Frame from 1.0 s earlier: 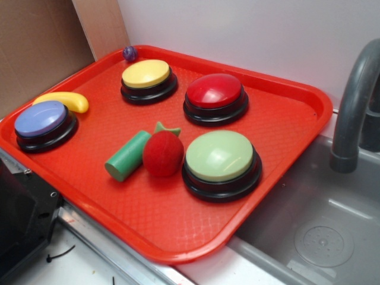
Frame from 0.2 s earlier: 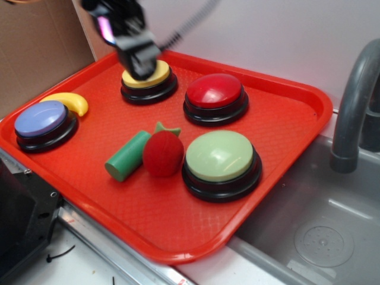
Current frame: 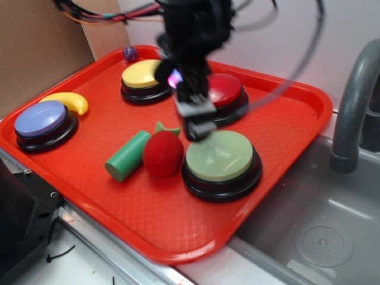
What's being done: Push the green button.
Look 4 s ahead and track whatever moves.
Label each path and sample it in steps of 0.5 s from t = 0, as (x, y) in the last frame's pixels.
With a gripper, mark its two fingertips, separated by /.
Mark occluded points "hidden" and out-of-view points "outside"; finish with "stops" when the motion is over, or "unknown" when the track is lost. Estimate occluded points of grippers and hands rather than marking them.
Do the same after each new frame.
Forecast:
robot's right gripper: (191, 97)/(204, 135) (203, 147)/(199, 192) (206, 124)/(206, 164) (211, 135)/(212, 174) (202, 113)/(206, 151) (193, 80)/(202, 116) (181, 59)/(191, 93) (176, 36)/(187, 69) (175, 18)/(188, 51)

